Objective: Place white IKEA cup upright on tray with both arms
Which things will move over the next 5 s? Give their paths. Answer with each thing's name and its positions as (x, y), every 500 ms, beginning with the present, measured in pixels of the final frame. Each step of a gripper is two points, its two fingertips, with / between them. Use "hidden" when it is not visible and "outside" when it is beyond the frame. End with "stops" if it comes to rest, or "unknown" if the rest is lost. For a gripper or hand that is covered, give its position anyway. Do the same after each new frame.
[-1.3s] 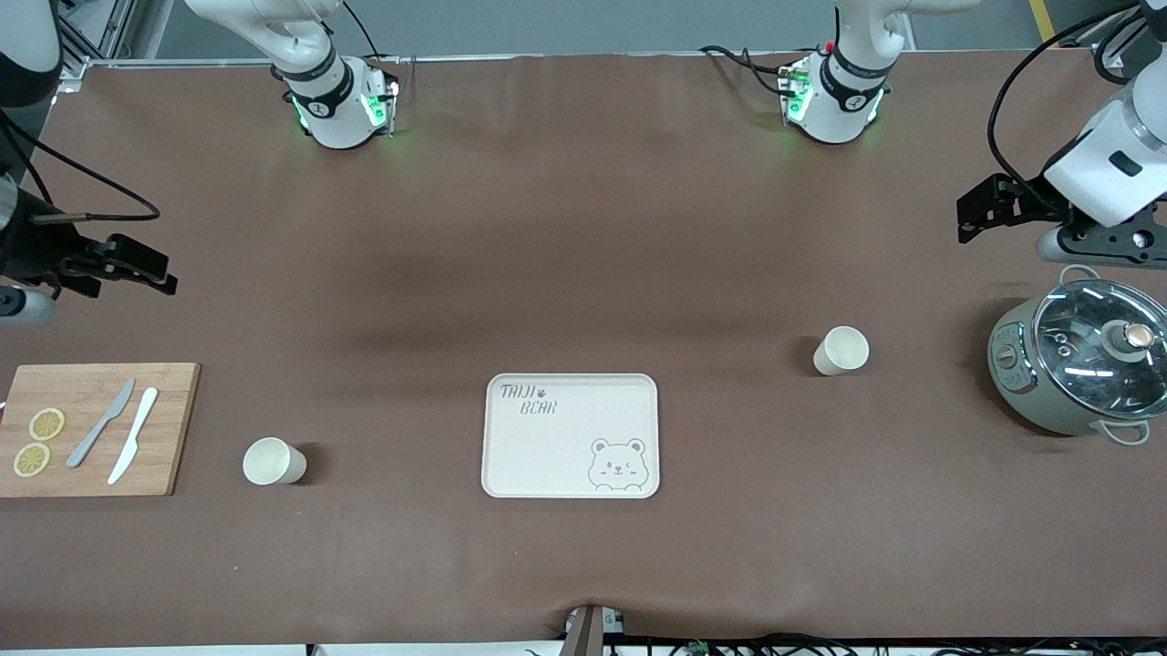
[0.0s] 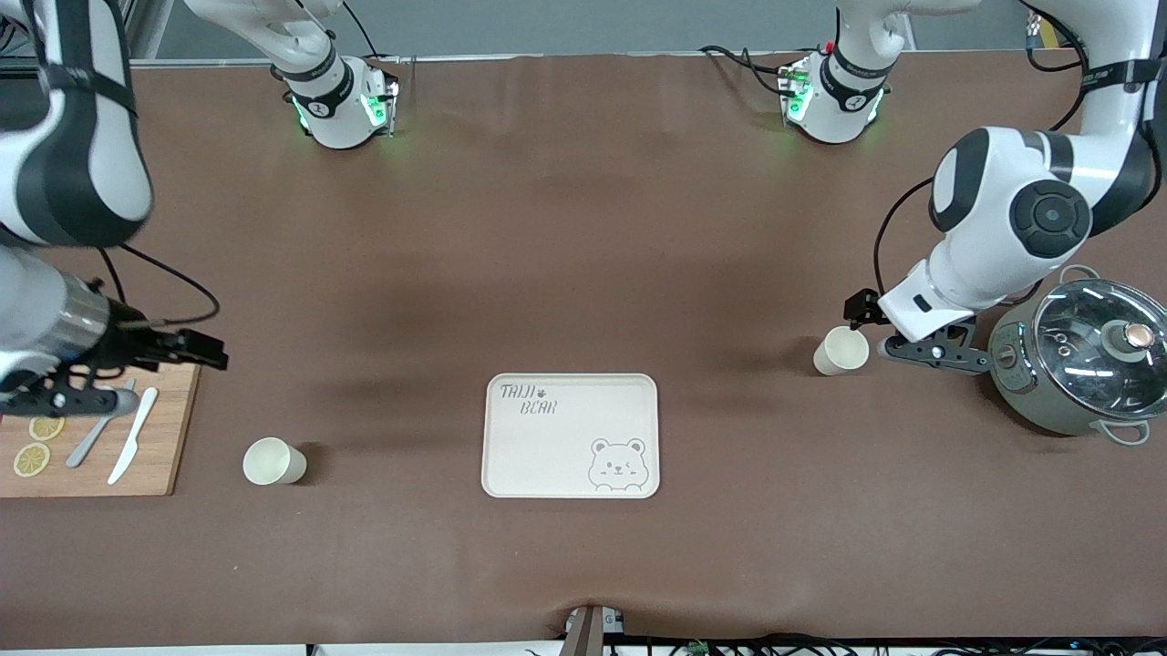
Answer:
white cup: (274, 461) (274, 461) (274, 461) (274, 464) (280, 468) (309, 480) (364, 473) (430, 459) (459, 448) (482, 437) (505, 426)
white cup: (841, 350) (841, 350) (841, 350) (844, 350) (845, 351) (834, 363) (764, 380) (670, 400) (642, 411) (624, 422) (607, 432)
robot's left gripper: (854, 326)/(913, 336) (857, 337)/(911, 348) (844, 348)/(895, 358) (838, 354)/(887, 365) (863, 358)/(880, 362) (861, 370)/(866, 371) (795, 377)/(801, 378) (681, 399)/(687, 398) (645, 420)/(650, 419) (624, 430)/(629, 429) (614, 435)/(639, 429)
robot's right gripper: (162, 364)/(225, 363) (242, 428)/(298, 425) (266, 457)/(318, 453) (275, 465)/(313, 457) (287, 464)/(288, 464) (312, 479)/(314, 478) (371, 476)/(373, 476) (439, 457)/(440, 457) (494, 431)/(496, 431) (513, 426)/(514, 426) (509, 427)/(522, 424)

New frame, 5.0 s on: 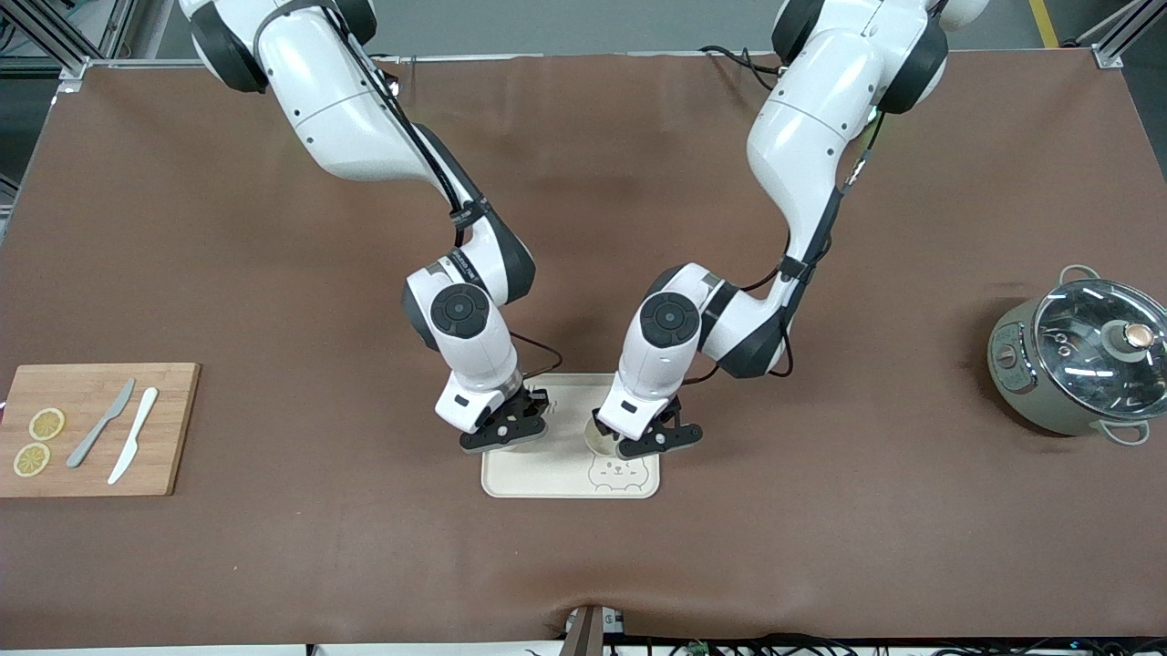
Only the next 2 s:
robot's left gripper: (614, 435)/(639, 429) (660, 427)/(717, 414) (795, 450)/(859, 451) (826, 452)/(889, 457) (916, 412)/(986, 418)
robot's right gripper: (509, 427)/(522, 424) (483, 440)/(532, 429) (427, 459)/(484, 453) (311, 455)/(374, 460) (184, 420)/(250, 435)

